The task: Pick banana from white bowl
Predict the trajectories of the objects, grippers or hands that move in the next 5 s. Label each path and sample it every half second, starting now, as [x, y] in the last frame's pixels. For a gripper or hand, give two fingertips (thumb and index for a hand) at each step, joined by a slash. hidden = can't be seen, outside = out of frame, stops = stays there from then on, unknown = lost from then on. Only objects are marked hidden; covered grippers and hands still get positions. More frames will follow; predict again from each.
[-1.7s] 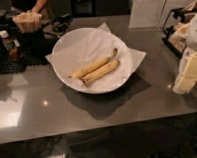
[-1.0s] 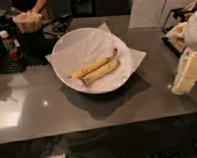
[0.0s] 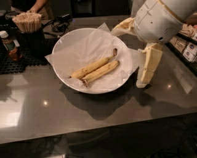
robot gripper: [141, 86]/[112, 33] [129, 85]/[106, 37] [116, 83]/[100, 41] [108, 82]/[96, 45] [105, 80]/[95, 49] [100, 73]/[96, 59] [101, 73]/[96, 59] [102, 75]/[96, 57] [102, 75]/[98, 60] [104, 77]/[99, 57] [106, 79]/[101, 55]
human hand: [28, 13]/[26, 16] [32, 15]/[31, 18] [35, 17]/[37, 21] [38, 18]/[41, 23] [38, 18]/[42, 23] [38, 18]/[42, 23] [38, 18]/[42, 23] [38, 18]/[42, 23] [38, 18]/[42, 23] [27, 16]/[28, 19] [16, 13]/[15, 16]

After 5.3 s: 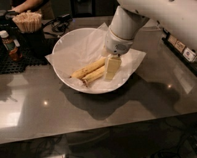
robot gripper: [107, 80]/[102, 54] [108, 79]/[104, 59] [109, 80]/[106, 60] [108, 77]/[105, 58] [111, 79]/[108, 60] [111, 79]/[108, 61] [112, 77]/[109, 61] [110, 73]/[107, 58] [108, 72]/[107, 59] [108, 73]/[106, 60] [107, 74]/[106, 61]
human hand: [9, 11]/[6, 14] [36, 16]/[37, 20] [39, 19]/[42, 23] stops

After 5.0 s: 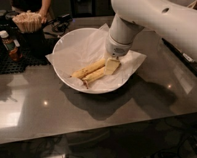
robot gripper: [107, 74]/[106, 61] [108, 75]/[107, 62] [109, 75]/[108, 63] [107, 77]/[106, 64] [106, 78]/[105, 64] [108, 78]/[107, 65] [109, 78]/[108, 66] [110, 79]/[108, 67] [110, 78]/[109, 67] [111, 78]/[110, 67] [112, 71]/[112, 61]

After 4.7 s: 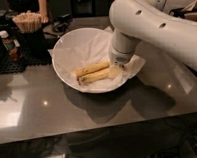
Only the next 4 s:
yellow banana: [101, 75] [102, 69] [104, 64] [105, 57] [110, 49] [129, 38] [145, 33] [156, 31] [163, 30]
robot gripper: [111, 77]/[111, 68] [113, 68]/[112, 58] [114, 59]/[114, 47] [115, 50]/[115, 38] [121, 42]/[123, 28] [144, 32]/[147, 12] [163, 26]/[167, 4] [175, 23]/[179, 2] outside

